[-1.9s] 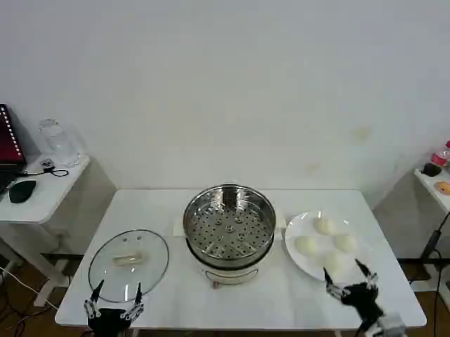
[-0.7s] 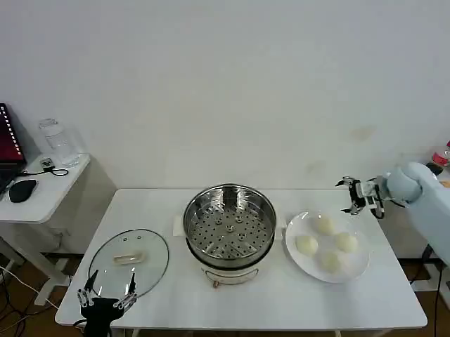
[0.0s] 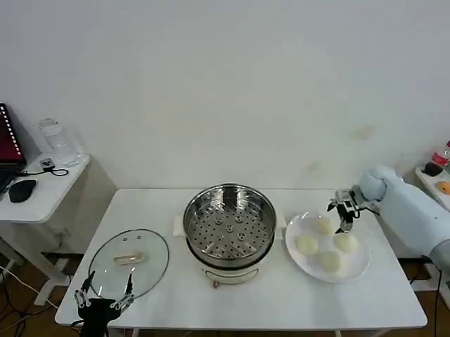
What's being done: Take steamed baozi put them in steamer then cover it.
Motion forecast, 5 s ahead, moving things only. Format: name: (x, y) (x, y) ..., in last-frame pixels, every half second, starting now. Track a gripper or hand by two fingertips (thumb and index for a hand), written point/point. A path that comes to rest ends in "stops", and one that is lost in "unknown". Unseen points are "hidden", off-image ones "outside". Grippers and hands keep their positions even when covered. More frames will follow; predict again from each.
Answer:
white baozi: (324, 225) (324, 225) (324, 221) (305, 198) (274, 164) (246, 179) (229, 200) (227, 205) stops
clear water bottle: (60, 143) (60, 143) (60, 143) (60, 143) (60, 143) (60, 143) (60, 143) (17, 124) hidden hidden hidden
human hand: outside outside outside outside outside outside (34, 142)/(42, 134) (7, 110)/(11, 94) (9, 152)/(18, 143) (8, 186)/(22, 176) (9, 187)/(21, 177)
robot's left gripper: (100, 268)/(132, 270) (98, 267)/(129, 270) (98, 268)/(129, 271) (97, 267)/(128, 270) (94, 264)/(126, 267) (87, 263)/(120, 265) (80, 262)/(114, 264) (79, 262)/(112, 263) (83, 262)/(116, 263) (93, 255)/(125, 258) (97, 254)/(129, 258)
robot's right gripper: (332, 235)/(326, 216) (327, 236)/(322, 218) (325, 233)/(321, 218) (319, 201)/(314, 185) (276, 167)/(268, 150) (244, 196)/(229, 183) (237, 211)/(219, 205) (237, 211)/(216, 206) (235, 196)/(214, 189) (278, 191)/(260, 174) (318, 233)/(306, 211)

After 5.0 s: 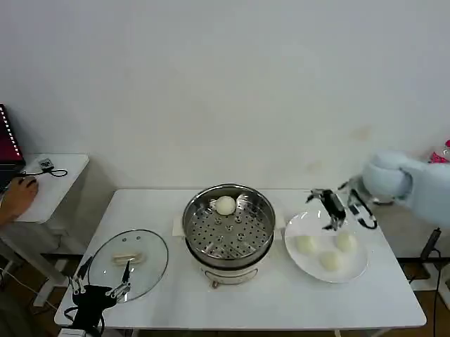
white baozi: (307, 245) (307, 245) (307, 245) (306, 244) (307, 239) (306, 192) (258, 183) (218, 211) (208, 223) stops
robot's left gripper: (97, 254)/(129, 258) (93, 258)/(126, 261) (91, 260)/(123, 263) (91, 261)/(123, 264) (90, 259)/(122, 263) (93, 254)/(125, 258) (87, 248)/(120, 252) (79, 246)/(113, 249) stops
robot's right gripper: (318, 233)/(306, 211) (321, 255)/(312, 233) (315, 258)/(308, 237) (306, 255)/(301, 238) (310, 250)/(305, 233) (305, 203)/(300, 184) (254, 198)/(248, 179) (217, 225)/(213, 206) (207, 235)/(205, 217) (203, 237)/(201, 215) (206, 223)/(204, 200)

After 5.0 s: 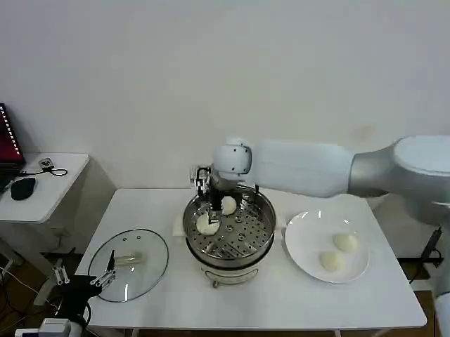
white baozi: (332, 261) (332, 261) (332, 261) (332, 261) (332, 261) (332, 261) (331, 250) (329, 231) (291, 197) (245, 198) (231, 225)
robot's left gripper: (79, 244)/(113, 247) (84, 243)/(117, 247) (90, 248)/(123, 251) (93, 253)/(125, 256) (91, 255)/(122, 259) (86, 256)/(118, 259) (85, 256)/(117, 259) (85, 253)/(118, 257) (84, 252)/(116, 255) (76, 249)/(109, 252) (67, 250)/(101, 252)
robot's right gripper: (206, 223)/(204, 200) (255, 203)/(251, 179) (321, 229)/(313, 205) (350, 264)/(340, 241) (348, 273)/(337, 251) (337, 272)/(328, 250) (332, 270)/(325, 253) (332, 249)/(326, 232) (298, 194)/(291, 176) (246, 212)/(233, 197) (231, 241)/(214, 230)

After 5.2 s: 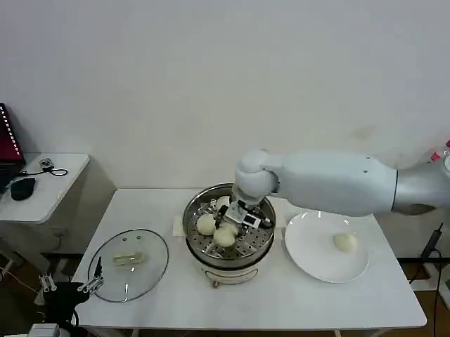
white baozi: (225, 236) (226, 244) stops
clear water bottle: hidden (54, 140) (44, 140) stops
human hand: outside (37, 127)/(50, 114) (30, 145)/(41, 138) (19, 170)/(32, 160) (12, 185)/(26, 174) (12, 185)/(25, 175) (12, 185)/(25, 175) outside outside outside outside
robot's left gripper: (67, 251)/(101, 253) (66, 251)/(100, 253) (66, 251)/(100, 253) (67, 249)/(101, 251) (72, 243)/(105, 246) (81, 240)/(113, 244) (83, 243)/(115, 247) (79, 248)/(111, 252) (75, 250)/(107, 254) stops
robot's right gripper: (234, 244)/(216, 234) (237, 250)/(218, 243) (242, 252)/(218, 243) (243, 244)/(219, 234) (267, 204)/(248, 186) (337, 210)/(326, 188) (364, 241)/(357, 219) (362, 250)/(356, 229) (350, 251)/(345, 231) (347, 254)/(342, 234) (347, 252)/(344, 237)

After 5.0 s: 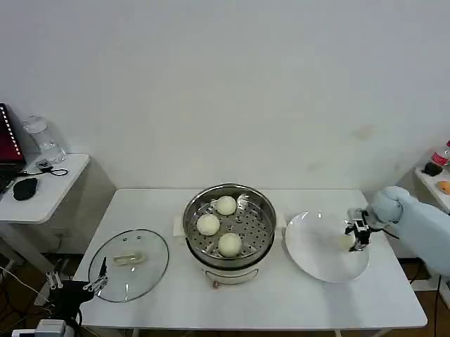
white baozi: (347, 241) (347, 224) (291, 192) (250, 194) (248, 207) (248, 220) stops
robot's left gripper: (73, 250)/(106, 253) (75, 246)/(107, 249) (77, 242)/(109, 246) (73, 240)/(107, 244) (73, 242)/(106, 245) (72, 242)/(105, 245) (72, 242)/(105, 245) (74, 243)/(107, 246) (81, 243)/(113, 247) (84, 253)/(110, 264) (103, 257)/(117, 272)
robot's right gripper: (347, 252)/(344, 237) (347, 236)/(343, 220) (299, 191)/(294, 173) (250, 206)/(246, 187) (244, 225)/(243, 207) (247, 232)/(246, 210) (245, 225)/(245, 202) (234, 199)/(240, 175) (246, 169)/(266, 149) (340, 189)/(370, 184) (385, 216)/(419, 216)

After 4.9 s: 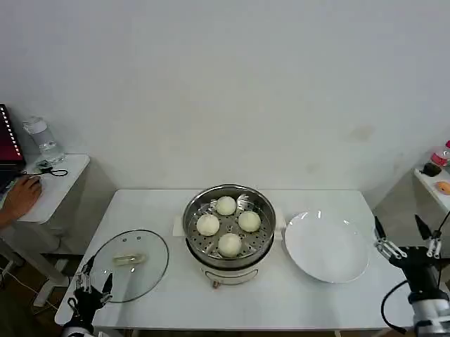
round glass lid: (129, 265) (129, 265) (129, 265) (129, 265) (128, 264) (123, 257) (116, 239) (121, 212) (159, 203) (194, 207) (222, 209)
robot's left gripper: (99, 257)/(115, 272) (113, 254)/(123, 269) (116, 242)/(125, 258) (121, 235)/(129, 250) (127, 240)/(127, 240) (125, 236)/(125, 236) (103, 218)/(103, 218) (101, 184)/(101, 184) (157, 173)/(157, 173) (202, 175)/(202, 175) (222, 183)/(222, 183)
robot's right gripper: (380, 212)/(414, 212) (393, 224)/(429, 225) (395, 228)/(432, 229) (397, 229)/(435, 231) (398, 228)/(436, 230) (398, 225)/(436, 227) (388, 227)/(425, 226) (371, 231)/(406, 230) (353, 240)/(385, 237) (345, 244)/(376, 241) (341, 245)/(372, 243)

